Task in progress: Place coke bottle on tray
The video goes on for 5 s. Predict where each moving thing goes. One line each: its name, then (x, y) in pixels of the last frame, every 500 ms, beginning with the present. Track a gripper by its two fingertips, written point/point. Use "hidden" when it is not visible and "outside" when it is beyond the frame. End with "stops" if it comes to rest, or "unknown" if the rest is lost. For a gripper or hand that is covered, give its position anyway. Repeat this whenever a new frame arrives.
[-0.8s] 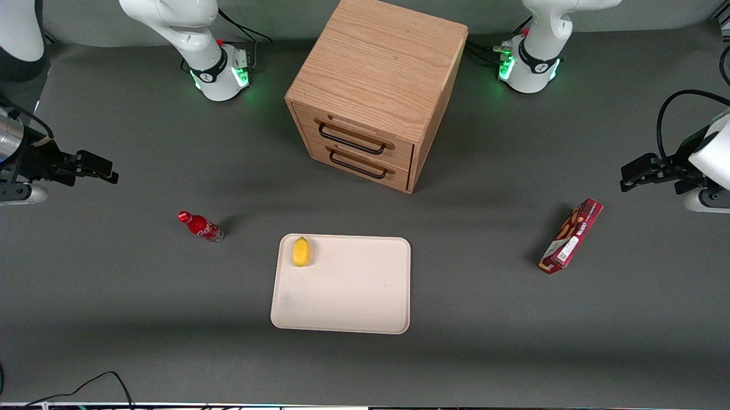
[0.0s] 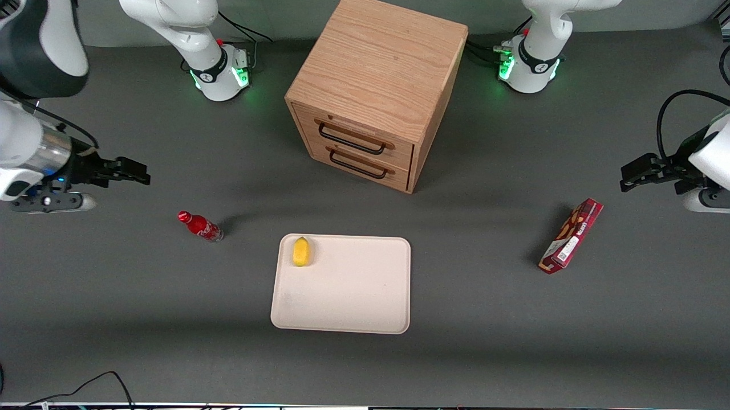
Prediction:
red coke bottle: (201, 227) (201, 227) (201, 227) (201, 227) (199, 224) (153, 188) (145, 199) (188, 236) (260, 279) (283, 292) (285, 294)
gripper: (110, 183)/(148, 181) (143, 201)/(177, 199) (159, 210)/(191, 208) (170, 217)/(195, 215) (179, 216)/(190, 215) (131, 176)/(143, 175) (79, 177)/(94, 177) (199, 230)/(212, 233) (263, 274)/(274, 278) (272, 286)/(283, 290) (275, 286)/(290, 292)

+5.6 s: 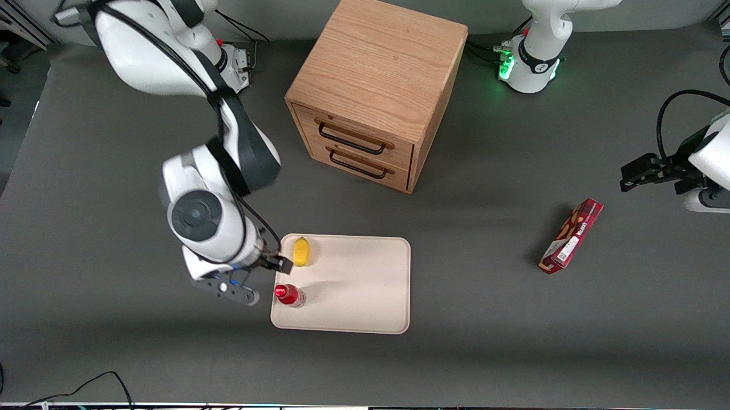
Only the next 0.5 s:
gripper: (246, 255)/(281, 267) (146, 187)/(187, 191)

